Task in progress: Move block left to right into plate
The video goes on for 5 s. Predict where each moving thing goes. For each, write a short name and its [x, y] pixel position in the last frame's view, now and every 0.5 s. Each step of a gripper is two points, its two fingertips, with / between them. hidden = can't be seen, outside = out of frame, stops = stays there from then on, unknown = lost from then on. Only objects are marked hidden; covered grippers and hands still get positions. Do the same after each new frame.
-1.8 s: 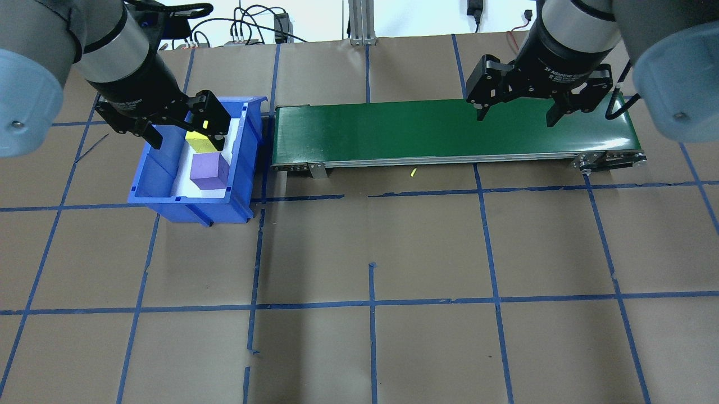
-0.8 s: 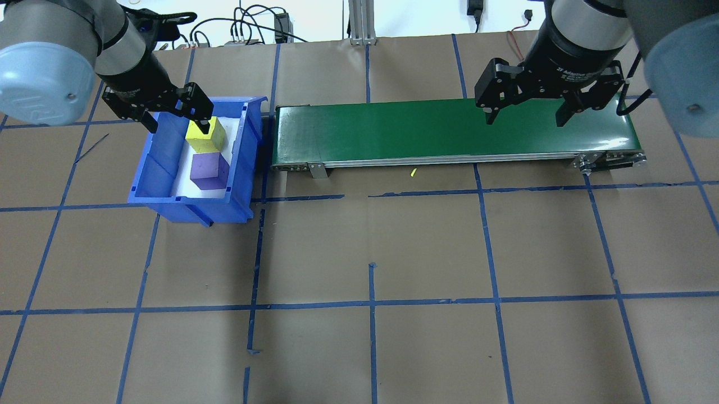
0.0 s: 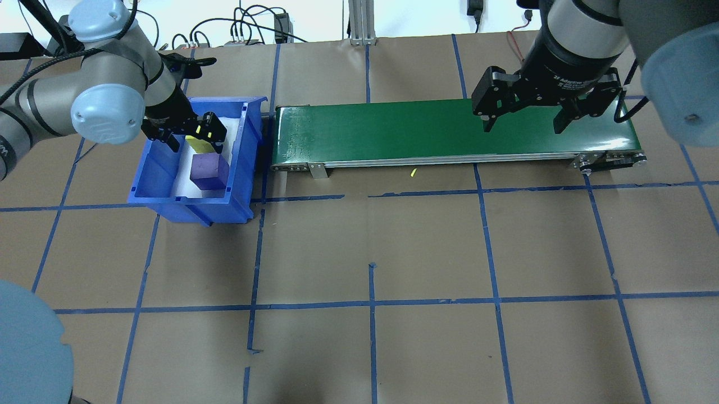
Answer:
purple block: [209, 171] [208, 171] [207, 170] [201, 163] [210, 141] [252, 120] [295, 125] [313, 133] [330, 131] [345, 130] [359, 130]
robot's left gripper: [179, 148]/[219, 150] [186, 158]/[225, 159] [200, 170]/[214, 170] [197, 162]/[208, 162] [195, 130]/[208, 129] [247, 118]/[260, 117] [283, 122]/[314, 121] [292, 125]/[332, 123] [267, 103]/[309, 99] [204, 107]/[246, 102] [187, 126]/[226, 123]
robot's right gripper: [488, 126]/[554, 127] [495, 123]/[561, 123] [489, 127]/[554, 127] [488, 128]/[553, 129] [493, 120]/[558, 121] [496, 122]/[561, 123] [494, 128]/[559, 129] [489, 140]/[552, 141] [494, 140]/[555, 142] [504, 113]/[556, 116] [500, 121]/[546, 124]

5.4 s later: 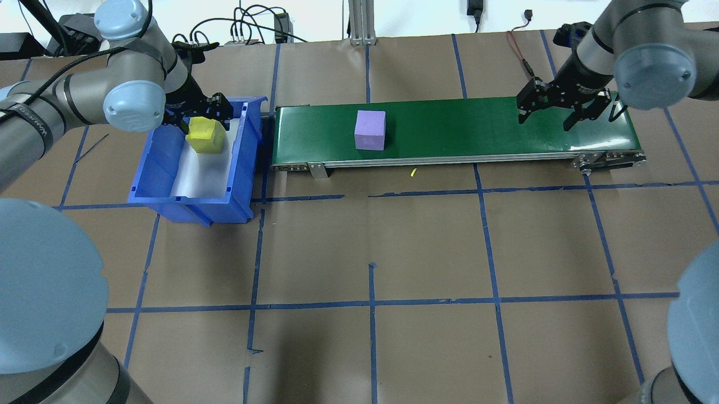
purple block: [370, 129] [386, 129] [401, 128] [417, 128] [432, 127] [447, 126] [460, 126] [472, 126] [490, 125] [507, 125] [521, 125]
yellow block: [206, 135] [206, 135] [207, 135] [201, 116] [233, 109] [277, 113] [299, 124] [305, 128] [321, 127] [337, 126] [350, 126]
robot's left gripper: [189, 130]/[227, 127] [188, 132]/[219, 132] [203, 141]/[213, 141] [196, 121]/[206, 121] [219, 104]/[230, 104] [276, 116]/[287, 116] [285, 127]/[314, 129] [277, 121]/[318, 123] [236, 105]/[284, 106] [173, 125]/[232, 123] [149, 134]/[214, 131]
robot's right gripper: [521, 120]/[563, 127] [547, 112]/[581, 123] [550, 114]/[584, 125] [552, 108]/[587, 118] [551, 108]/[586, 118] [551, 109]/[585, 120] [550, 110]/[584, 121] [539, 107]/[573, 119] [507, 104]/[543, 118] [501, 109]/[537, 122] [506, 117]/[542, 128]

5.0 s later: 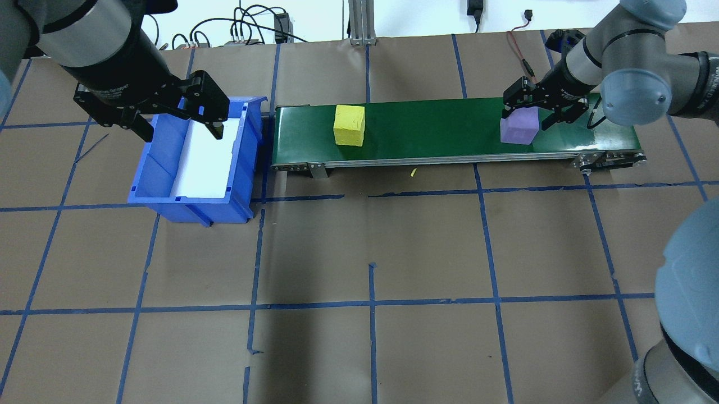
purple block: [520, 125] [544, 125] [624, 127] hidden hidden hidden hidden hidden hidden hidden hidden
yellow block: [349, 126] [367, 125] [382, 124] [398, 123] [412, 122] [426, 122] [441, 121] [456, 121] [470, 120] [484, 120] [496, 119]
robot's left gripper: [150, 135]/[215, 132] [153, 134]/[215, 133] [143, 146]/[203, 144] [149, 153]/[208, 151] [148, 155]/[206, 153] [142, 154]/[200, 151] stops
robot's right gripper: [506, 117]/[542, 128] [524, 128]/[545, 131] [612, 128]/[634, 126] outside outside outside outside outside [672, 146]/[715, 145] [556, 120]/[596, 127] [505, 101]/[540, 113]

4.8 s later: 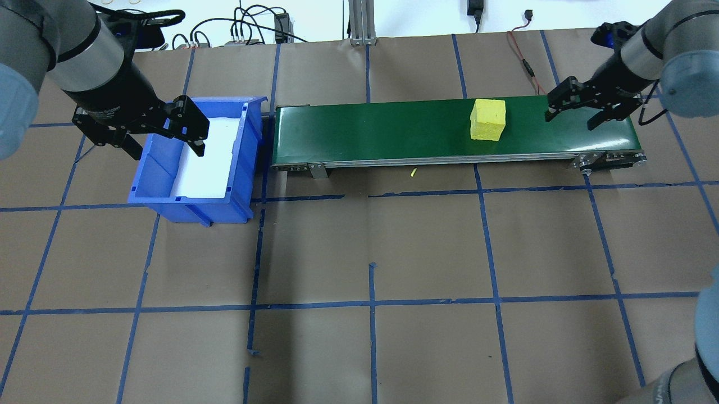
yellow block: [488, 119] [511, 119] [523, 122] [564, 121] hidden hidden hidden hidden hidden hidden hidden
robot's right gripper: [514, 104]/[550, 116] [499, 103]/[533, 116] [503, 121]/[522, 126] [560, 124]/[580, 124] [705, 162]/outside outside outside outside outside outside outside

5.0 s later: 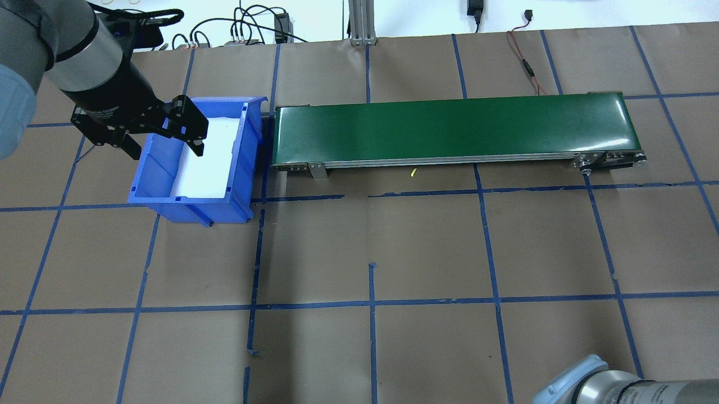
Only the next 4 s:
robot's right gripper: outside outside [691, 64]/outside [591, 80]/[662, 81] [467, 112]/[530, 114] [462, 124]/[525, 124] [497, 114]/[560, 114] [521, 98]/[581, 103] [497, 60]/[555, 69]

